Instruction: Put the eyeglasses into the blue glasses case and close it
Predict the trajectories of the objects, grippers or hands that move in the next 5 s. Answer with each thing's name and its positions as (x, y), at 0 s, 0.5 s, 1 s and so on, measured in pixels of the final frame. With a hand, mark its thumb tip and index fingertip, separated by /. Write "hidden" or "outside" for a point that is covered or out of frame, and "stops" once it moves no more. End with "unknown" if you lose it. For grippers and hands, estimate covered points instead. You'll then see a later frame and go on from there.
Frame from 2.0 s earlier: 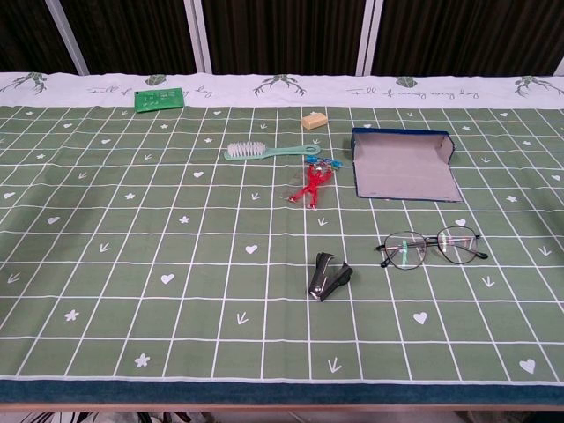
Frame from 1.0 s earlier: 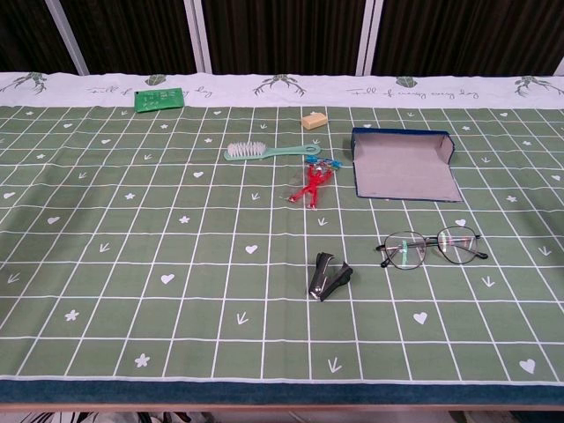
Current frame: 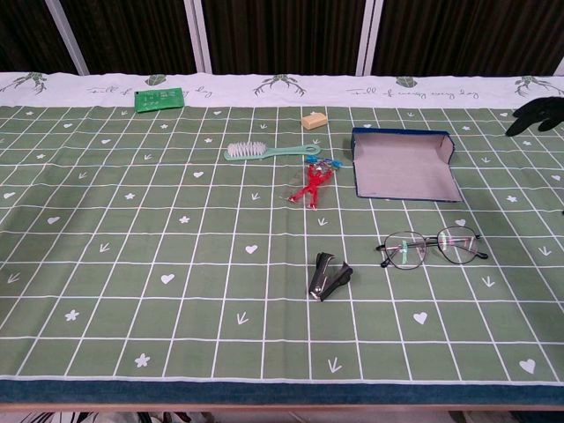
black wire-frame eyeglasses: (431, 248) (431, 248) (431, 248) (431, 248) (431, 248) (431, 248) (431, 248) (431, 248) (431, 248) (429, 247) (425, 236)
silver robot hand with black fingers: (562, 212)/(508, 134) (493, 245)/(449, 182) (449, 251)/(420, 206) (444, 245)/(426, 216) (442, 248)/(431, 225) (438, 246)/(430, 229) (434, 244)/(430, 232) (430, 243)/(429, 235) (427, 243)/(428, 238) (426, 242)/(427, 237) (422, 231)/(423, 226)

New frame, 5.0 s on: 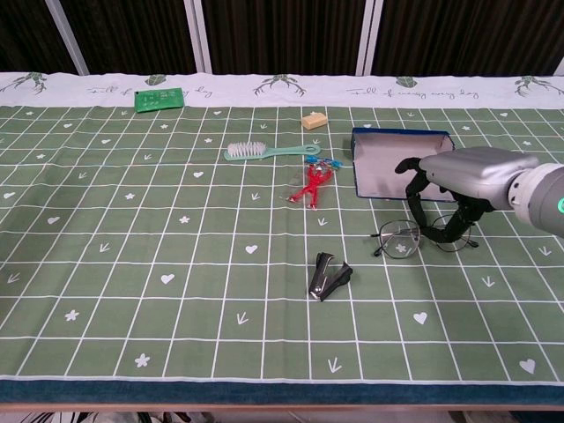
black wire-frame eyeglasses: (425, 236) (415, 197) (413, 145) (410, 145) (408, 150) (405, 150) (407, 150) stops
silver robot hand with black fingers: (422, 231)/(423, 226) (412, 192)/(412, 188) (411, 139)/(411, 135) (407, 140)/(408, 136) (405, 146)/(406, 142) (403, 146)/(404, 142) (405, 146)/(405, 142) (404, 148)/(400, 136) (406, 152)/(391, 115) (428, 179)/(424, 154) (433, 186)/(445, 177)

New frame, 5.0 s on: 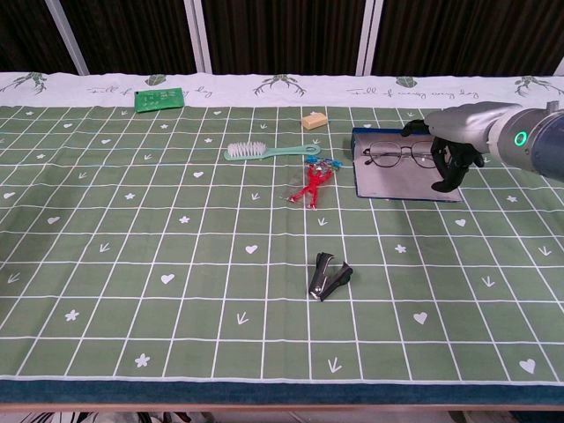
silver robot hand with black fingers: (433, 186)/(445, 177) (434, 189)/(448, 182) (435, 189)/(449, 184) (434, 192)/(447, 186) (433, 189)/(446, 183) (435, 183)/(449, 178) (435, 180)/(449, 176) (432, 178)/(444, 174) (431, 190)/(429, 163) (430, 210)/(416, 154) (421, 202)/(412, 157)

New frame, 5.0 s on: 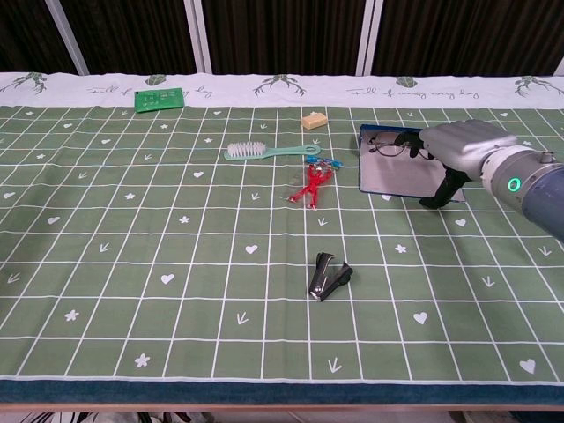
blue glasses case: (411, 163) (411, 163) (411, 163) (410, 158) (409, 149) (410, 143) stops
silver robot hand with black fingers: (421, 202)/(412, 157) (422, 203)/(414, 159) (422, 200)/(414, 160) (421, 192)/(414, 161) (422, 179)/(416, 154) (427, 160)/(421, 136) (425, 160)/(418, 137) (423, 158)/(415, 145) (420, 167)/(417, 160) stops

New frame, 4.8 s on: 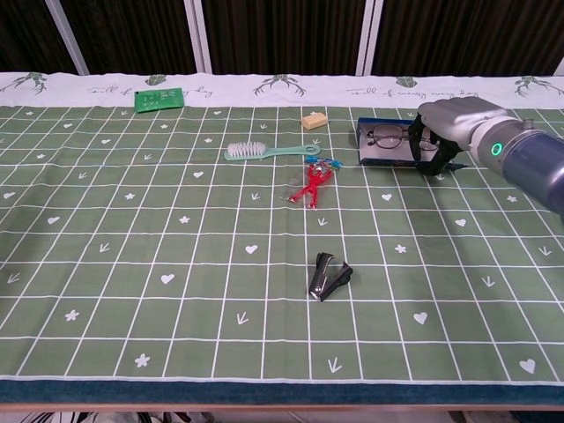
blue glasses case: (410, 144) (408, 145) (405, 148) (404, 158) (402, 165) (400, 163) (398, 163) stops
silver robot hand with black fingers: (420, 167)/(417, 160) (415, 165)/(413, 157) (411, 167)/(410, 159) (414, 161)/(412, 153) (415, 154)/(413, 146) (412, 148)/(410, 139) (408, 148)/(402, 136) (399, 150)/(384, 132) (408, 158)/(383, 122) (438, 175)/(405, 124) (519, 210)/(482, 123)

